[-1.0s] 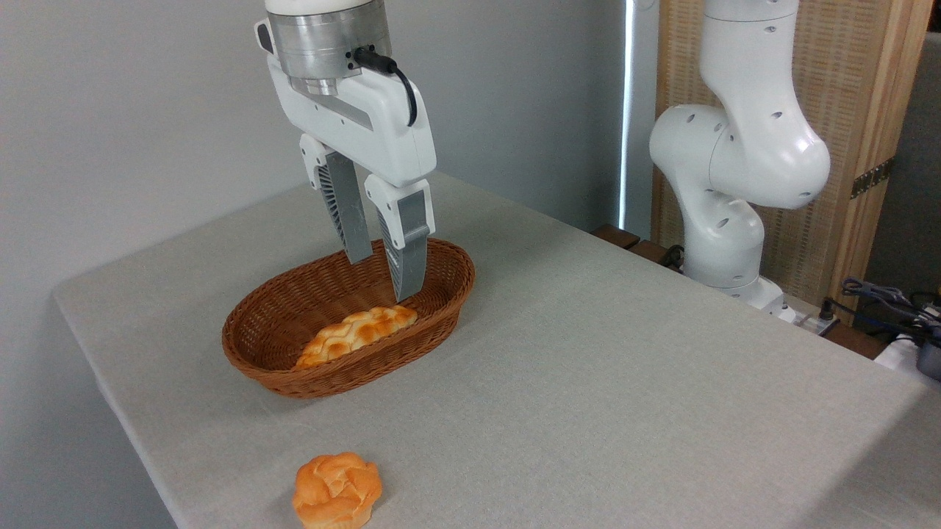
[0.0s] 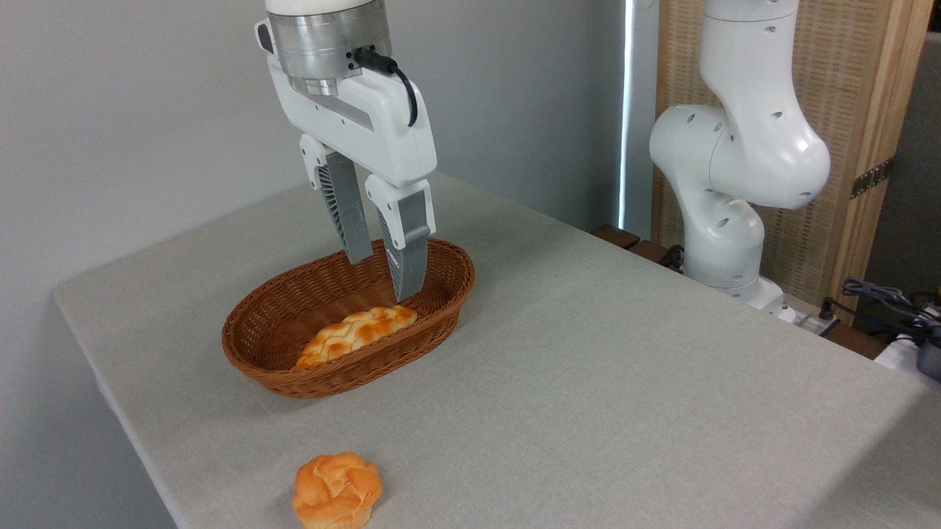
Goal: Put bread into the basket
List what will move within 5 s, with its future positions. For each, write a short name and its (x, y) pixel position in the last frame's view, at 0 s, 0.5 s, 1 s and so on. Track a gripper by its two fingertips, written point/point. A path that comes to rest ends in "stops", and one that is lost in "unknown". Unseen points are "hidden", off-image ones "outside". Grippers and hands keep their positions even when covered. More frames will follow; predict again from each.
round knotted bread roll: (337, 491) (337, 491) (336, 492) (334, 494) (330, 492) (331, 488) (325, 417) (350, 306) (381, 241) (390, 276) (391, 284)
white gripper with gray fingers: (360, 260)/(407, 297) (308, 312)/(355, 354) (306, 379)/(352, 424) (317, 452)/(361, 497) (321, 479)/(360, 524) (323, 483)/(349, 511) (313, 409)/(341, 432) (343, 304)/(361, 320) (380, 244)/(389, 256) (387, 275)/(393, 288) (341, 255)/(362, 286)

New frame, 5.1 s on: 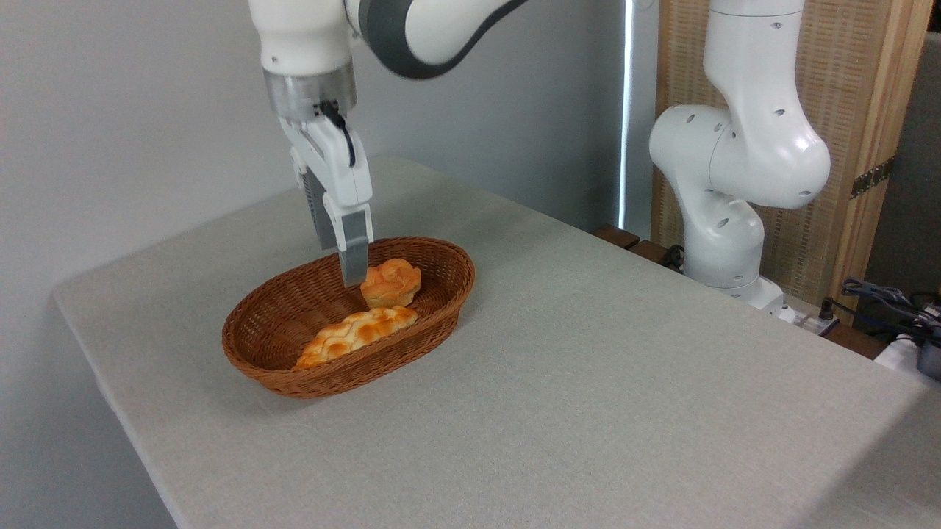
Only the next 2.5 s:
white gripper with gray fingers: (329, 248)/(354, 284) (338, 229)/(382, 267) (348, 239)/(393, 275) (356, 243)/(400, 277) stops

